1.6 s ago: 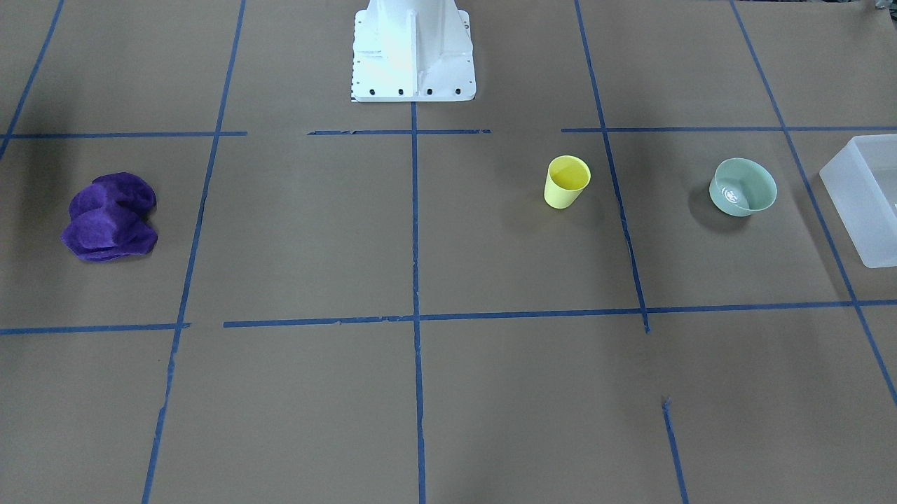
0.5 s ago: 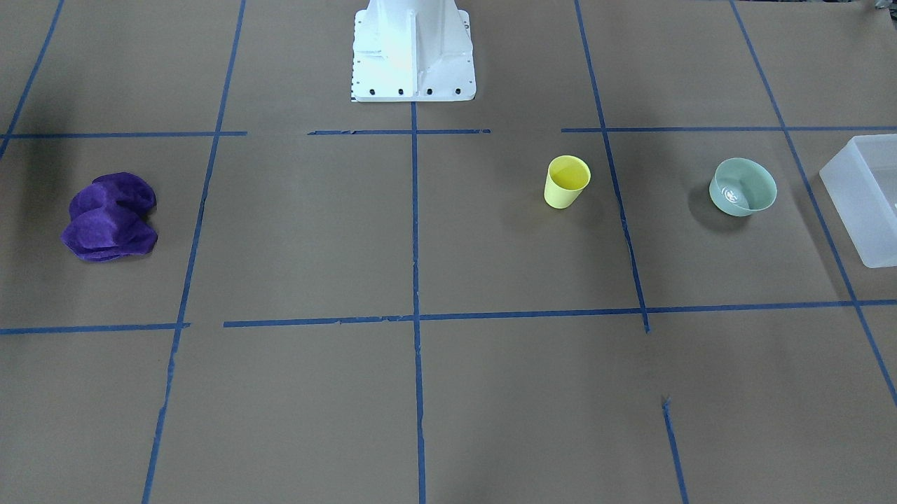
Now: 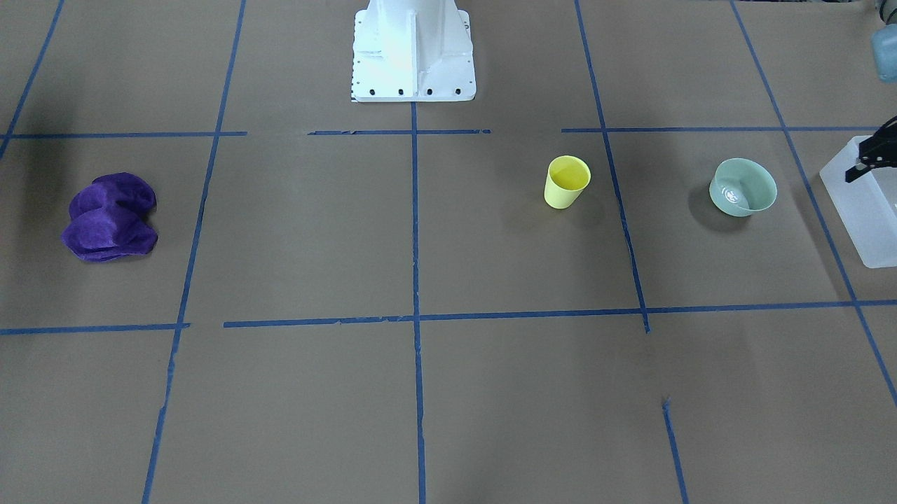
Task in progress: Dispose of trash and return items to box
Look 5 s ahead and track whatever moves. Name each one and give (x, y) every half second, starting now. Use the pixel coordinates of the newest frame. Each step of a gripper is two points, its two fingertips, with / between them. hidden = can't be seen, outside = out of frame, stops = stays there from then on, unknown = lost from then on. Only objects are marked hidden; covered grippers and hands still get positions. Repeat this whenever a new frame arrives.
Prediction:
yellow cup: (566, 182) (566, 182) (566, 182) (566, 183) (566, 183) (587, 176) (643, 157) hidden hidden hidden (893, 189)
robot's left gripper: (892, 204)/(842, 179) (745, 191)/(699, 171) (625, 178)/(581, 168) (620, 181)/(576, 177) (603, 191)/(561, 188) (578, 190)/(570, 189) (628, 168)/(626, 168) (824, 166)/(822, 165) outside outside outside
robot's right gripper: outside outside outside outside outside outside outside (5, 203)/outside (33, 204)/outside (51, 205)/outside (60, 201)/(8, 210)

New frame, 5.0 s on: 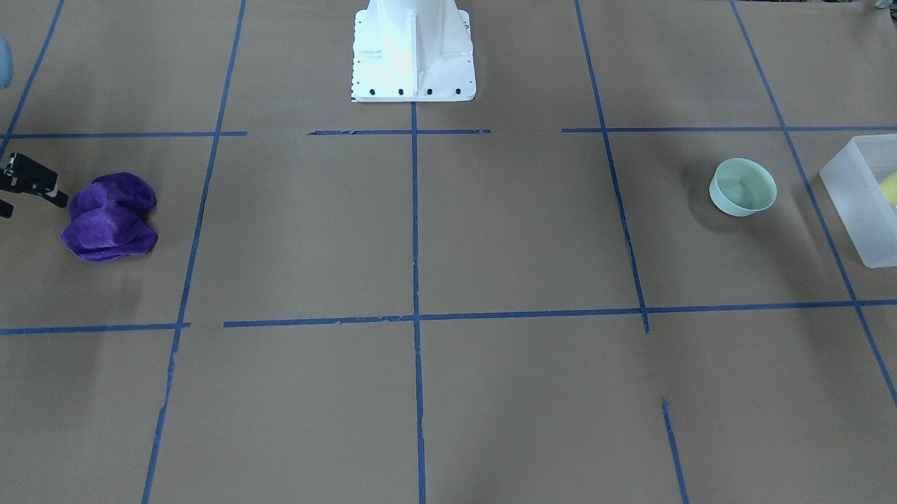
robot's left gripper: outside outside outside/(894, 189) outside/(896, 184) outside outside/(858, 175) (851, 190)/(802, 180) (810, 190)/(764, 184) (781, 183)/(738, 179) (748, 183)/(706, 180) (733, 186)/(692, 185)
robot's right gripper: (61, 200)/(9, 210) (88, 194)/(37, 200) (134, 197)/(83, 199) (135, 199)/(88, 199) (113, 198)/(104, 198) (56, 179)/(53, 179) outside outside outside outside outside

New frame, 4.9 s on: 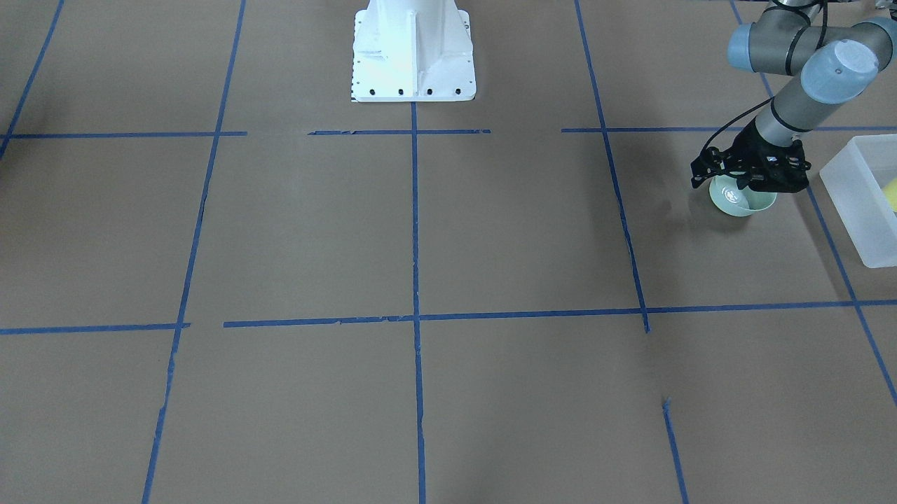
robot's left gripper: (735, 186)/(693, 184) (726, 186)/(687, 184) (708, 189)/(689, 188) (695, 183)/(692, 183) (750, 173)/(748, 172) outside outside outside outside outside outside

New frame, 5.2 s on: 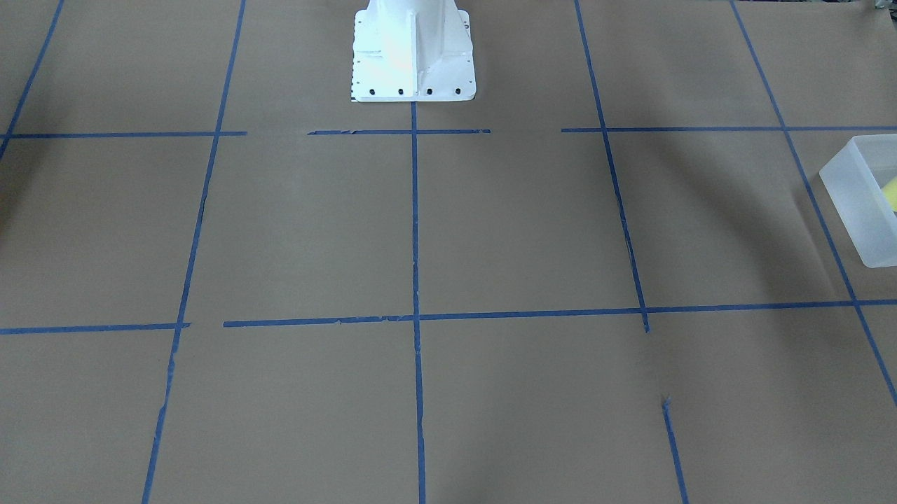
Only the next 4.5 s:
robot's left gripper: outside outside outside/(888, 160) outside/(880, 153) outside/(879, 152) outside/(876, 151) outside/(863, 144) outside/(863, 143) outside/(867, 147) outside/(872, 151)

